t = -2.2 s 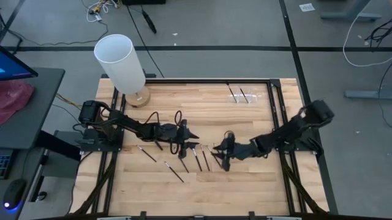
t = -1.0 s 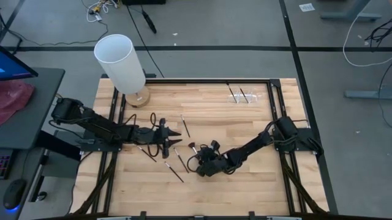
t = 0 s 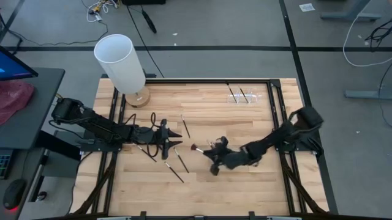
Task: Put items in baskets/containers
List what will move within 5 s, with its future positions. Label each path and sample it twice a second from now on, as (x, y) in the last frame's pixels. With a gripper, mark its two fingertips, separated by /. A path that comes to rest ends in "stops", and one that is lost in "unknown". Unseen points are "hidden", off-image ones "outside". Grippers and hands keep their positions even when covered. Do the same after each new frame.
large fluffy makeup brush: (205, 153) (205, 156) (205, 159) (205, 160) (203, 160) (203, 155) (207, 150) (212, 148) (218, 145) (229, 127) (245, 100)
robot's left gripper: (182, 137)/(183, 142) (185, 143)/(184, 149) (200, 151)/(197, 160) (203, 156)/(199, 164) (201, 162)/(201, 163) (204, 151)/(204, 152) (204, 149)/(204, 150) (204, 149)/(204, 150) (204, 146)/(203, 153) stops
robot's right gripper: (204, 152)/(204, 151) (205, 158)/(205, 157) (202, 159)/(202, 158) (202, 161)/(202, 160) (202, 162)/(201, 160) (207, 155)/(208, 147) (198, 154)/(200, 148) (199, 152)/(199, 150) (207, 146)/(207, 145) (228, 113)/(228, 112) (249, 80)/(249, 80)

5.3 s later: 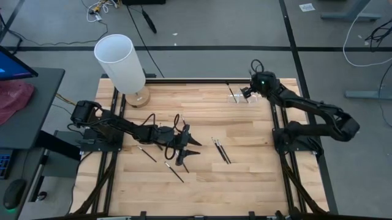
large fluffy makeup brush: (255, 83) (254, 87) (254, 88) (254, 91) stops
robot's right gripper: (250, 81)/(251, 81) (251, 87)/(252, 86) (251, 88)/(253, 88) (251, 89)/(254, 87) (252, 86)/(255, 85) (229, 111)/(231, 110) (218, 147)/(218, 146) (220, 145)/(223, 142) (222, 146)/(224, 143) (226, 145)/(226, 145) (225, 145)/(225, 145)

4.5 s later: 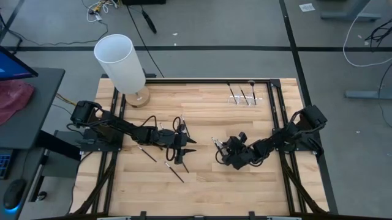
slim black makeup brush: (225, 150) (232, 149) (224, 146) (219, 151) (217, 152) (217, 152) (217, 152) (211, 152) (208, 151) (208, 149) (211, 148)
robot's left gripper: (196, 143)/(196, 150) (196, 143)/(196, 150) (200, 144)/(200, 151) (205, 146)/(204, 155) (207, 146)/(205, 154) (207, 148)/(206, 153) (207, 150)/(206, 150) (207, 153)/(207, 153) (207, 148)/(207, 148) stops
robot's right gripper: (226, 145)/(226, 145) (225, 145)/(225, 145) (212, 144)/(212, 144) (210, 151)/(210, 150) (209, 152)/(209, 152) (209, 152)/(209, 151) (209, 152)/(209, 151) (210, 152)/(211, 149) (214, 154)/(216, 146) (206, 154)/(207, 148) (209, 150)/(209, 150)

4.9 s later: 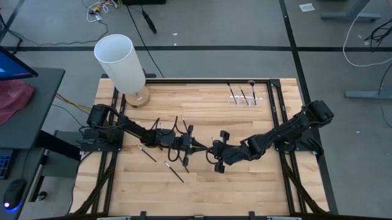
slim black makeup brush: (208, 149) (225, 145) (235, 110) (243, 89) (248, 92) (247, 93) (246, 94) stops
robot's left gripper: (207, 147)/(207, 149) (206, 146)/(206, 151) (206, 147)/(206, 151) (205, 153)/(205, 157) (206, 150)/(205, 155) (206, 150)/(205, 155) (206, 151)/(205, 156) (206, 151)/(205, 156) (206, 151)/(205, 156) (201, 149)/(201, 154) (166, 140)/(169, 144)
robot's right gripper: (207, 151)/(207, 150) (219, 138)/(219, 138) (230, 100)/(231, 100) (242, 84)/(242, 84) (245, 89)/(246, 88) (245, 91)/(245, 91) (244, 94)/(245, 93) (242, 93)/(245, 91) (237, 85)/(242, 82) (220, 118)/(222, 115) (214, 132)/(214, 131)

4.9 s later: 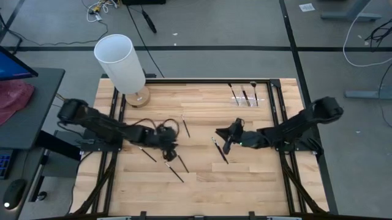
medium fluffy makeup brush: hidden (156, 141) (156, 141) (156, 141) (156, 141) (154, 136) (185, 135) (195, 135) (197, 135) (198, 135) (204, 133)
robot's left gripper: (176, 141)/(178, 145) (146, 139)/(150, 141) (147, 133)/(157, 136) (149, 136)/(158, 139) (153, 138)/(154, 139) (156, 135)/(158, 135) (191, 132)/(192, 134) (201, 133)/(201, 135) (200, 133)/(200, 134) (200, 133)/(200, 134) (200, 132)/(201, 138)
robot's right gripper: (215, 131)/(216, 130) (211, 134)/(212, 133) (211, 134)/(212, 133) (211, 134)/(212, 132) (211, 134)/(212, 132) (211, 138)/(211, 137) (209, 145)/(209, 142) (202, 141)/(204, 133) (195, 141)/(196, 135) (195, 138)/(195, 136) (196, 137)/(196, 136)

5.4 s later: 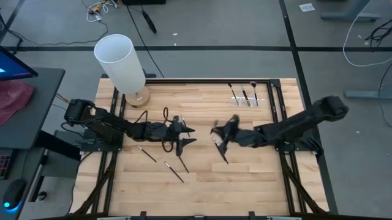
medium fluffy makeup brush: (213, 130) (235, 90) (235, 91) (235, 92) stops
robot's left gripper: (195, 131)/(196, 139) (195, 132)/(196, 139) (194, 131)/(196, 137) (194, 131)/(196, 137) (194, 131)/(196, 137) (194, 131)/(196, 137) (194, 131)/(196, 137) (194, 131)/(196, 137) (194, 131)/(196, 137) (181, 133)/(183, 139) (163, 127)/(168, 132)
robot's right gripper: (213, 128)/(213, 127) (232, 92)/(233, 92) (237, 96)/(238, 95) (237, 97)/(238, 96) (237, 98)/(238, 96) (235, 97)/(237, 96) (234, 96)/(236, 95) (232, 92)/(234, 91) (217, 127)/(218, 124) (200, 148)/(202, 146) (189, 129)/(192, 125)

